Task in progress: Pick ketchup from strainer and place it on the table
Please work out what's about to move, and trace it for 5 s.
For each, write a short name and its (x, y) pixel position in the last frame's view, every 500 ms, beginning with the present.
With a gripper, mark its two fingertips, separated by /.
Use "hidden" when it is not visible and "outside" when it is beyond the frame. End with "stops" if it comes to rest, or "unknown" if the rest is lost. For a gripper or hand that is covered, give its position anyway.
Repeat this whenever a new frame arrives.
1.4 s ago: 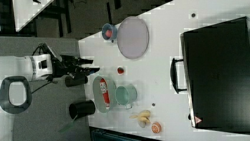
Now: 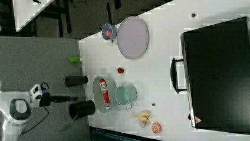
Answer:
red ketchup bottle: (105, 92) (105, 92) (105, 92) (105, 92) (102, 92) (86, 93) (89, 83) (101, 69) (113, 54) (127, 56) (134, 64)
robot gripper: (77, 99)/(73, 99) (89, 94)/(84, 95) (97, 93)/(93, 94) (103, 92)/(98, 93) (106, 92)/(101, 93) (93, 93)/(85, 94) (97, 84)/(89, 85) (110, 71)/(101, 73) (122, 58)/(112, 60) (136, 59)/(125, 61) (141, 65)/(131, 66)

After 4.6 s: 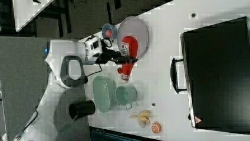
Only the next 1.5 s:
red ketchup bottle: (129, 57) (135, 65) (142, 73) (148, 80)
robot gripper: (138, 60)/(127, 61) (141, 66)/(131, 67) (145, 72)/(135, 72) (148, 77)/(139, 77)

